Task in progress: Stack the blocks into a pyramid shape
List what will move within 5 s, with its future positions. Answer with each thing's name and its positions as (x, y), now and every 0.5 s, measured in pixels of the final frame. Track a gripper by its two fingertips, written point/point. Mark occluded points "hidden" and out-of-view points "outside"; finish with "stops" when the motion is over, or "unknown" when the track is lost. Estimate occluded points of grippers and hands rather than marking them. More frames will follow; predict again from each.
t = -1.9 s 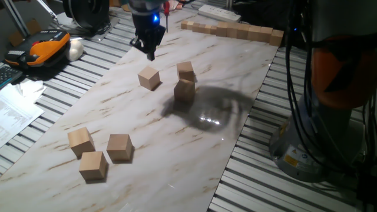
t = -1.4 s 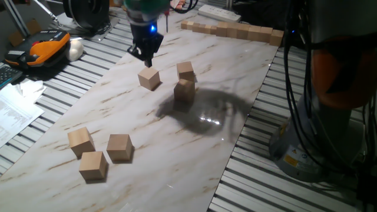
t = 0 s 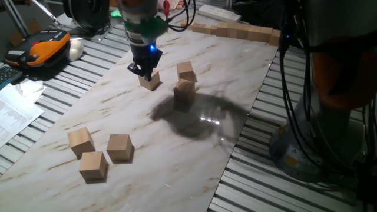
gripper: (148, 79)/(148, 79) (148, 79)/(148, 79) (148, 79)/(148, 79) (148, 79)/(148, 79) (156, 75)/(156, 75) (168, 76)/(168, 76) (173, 79)/(173, 79) (180, 79)/(180, 79) (180, 82)/(183, 78) (179, 86)/(186, 76) (179, 90)/(187, 78)

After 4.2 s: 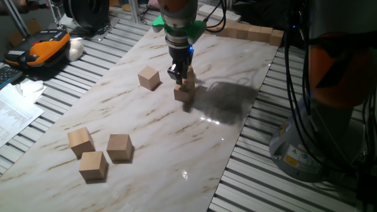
wooden cube: (184, 91) (184, 91) (184, 92) (184, 92) (179, 96) (176, 102) (175, 103) stops
gripper: (180, 83)/(183, 78) (178, 87)/(187, 76) (179, 90)/(187, 79) (179, 93)/(186, 83) (175, 95)/(183, 85) (169, 102)/(178, 92) (169, 104)/(177, 94) (168, 104)/(177, 93) stops

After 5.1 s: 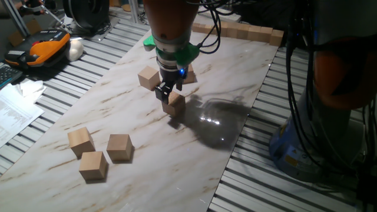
gripper: (166, 101)/(178, 89) (162, 91)/(176, 80) (154, 80)/(169, 69) (148, 74)/(163, 65) (143, 72)/(158, 63) (142, 72)/(158, 63) (142, 71)/(157, 63) (135, 66)/(149, 58) (133, 70)/(147, 62) (134, 72)/(148, 64) (137, 74)/(149, 65)

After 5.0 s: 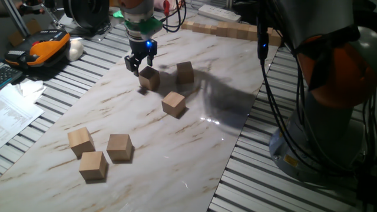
wooden cube: (149, 78) (149, 78) (149, 78) (149, 85) (153, 92) (154, 95) (154, 97) stops
gripper: (137, 74)/(149, 65) (140, 79)/(152, 70) (141, 79)/(150, 71) (141, 85)/(152, 77) (145, 92)/(155, 84) (147, 95)/(157, 87) (147, 97)/(157, 89) (147, 97)/(158, 89) (148, 98)/(158, 89) (150, 99)/(160, 91) (151, 100)/(161, 92)

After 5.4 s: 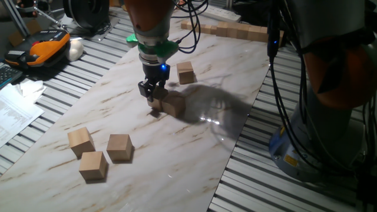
gripper: (152, 100)/(161, 92) (151, 100)/(162, 92) (150, 101)/(163, 91) (147, 95)/(160, 85) (142, 89)/(156, 79) (144, 91)/(155, 85) (148, 89)/(151, 86) (150, 88)/(150, 88) (146, 89)/(146, 89) (133, 97)/(136, 96) (122, 112)/(134, 106)

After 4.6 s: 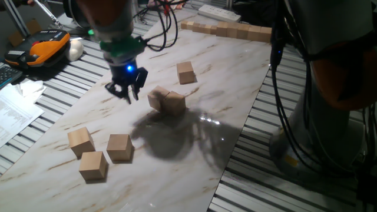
wooden cube: (120, 147) (120, 147) (120, 147) (120, 147) (120, 147) (120, 147) (119, 147) (119, 147) (118, 146) (116, 138) (116, 119)
gripper: (131, 99)/(135, 97) (120, 114)/(134, 108) (110, 129)/(132, 123) (105, 137)/(128, 133) (105, 137)/(127, 135) (102, 138)/(130, 136) (103, 141)/(131, 138) (107, 144)/(130, 142) (109, 144)/(128, 142) (107, 133)/(125, 128) (105, 114)/(123, 109)

